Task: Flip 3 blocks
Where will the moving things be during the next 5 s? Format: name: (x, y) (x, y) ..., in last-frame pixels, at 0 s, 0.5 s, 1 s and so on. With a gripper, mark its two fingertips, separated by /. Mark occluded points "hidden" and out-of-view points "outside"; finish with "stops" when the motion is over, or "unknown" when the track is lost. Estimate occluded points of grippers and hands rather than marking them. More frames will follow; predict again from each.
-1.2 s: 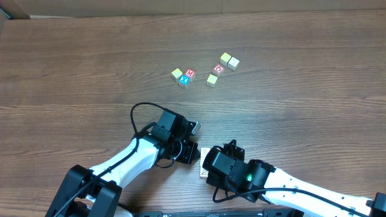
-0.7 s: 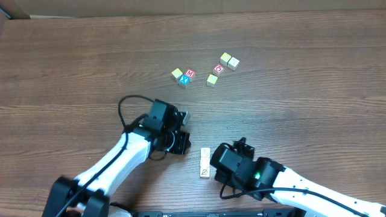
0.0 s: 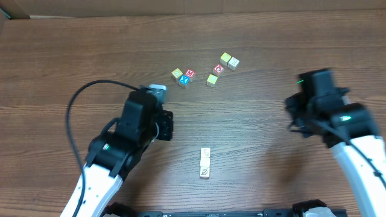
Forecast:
robot's left gripper: (168, 114)/(168, 114) (131, 114)/(131, 114) (80, 174)/(80, 174) outside outside stops
robot's right gripper: (294, 110)/(294, 110) (373, 109)/(373, 109) outside outside outside outside outside outside (312, 115)/(335, 124) (289, 118)/(316, 123) (281, 122)/(311, 122)

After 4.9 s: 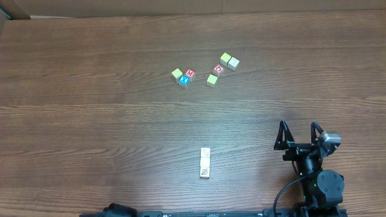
robot's left gripper: outside outside outside outside (58, 157)/(101, 151) (105, 117)/(135, 118) (102, 128)/(127, 119) (105, 130)/(134, 124) (112, 127)/(144, 128) stops

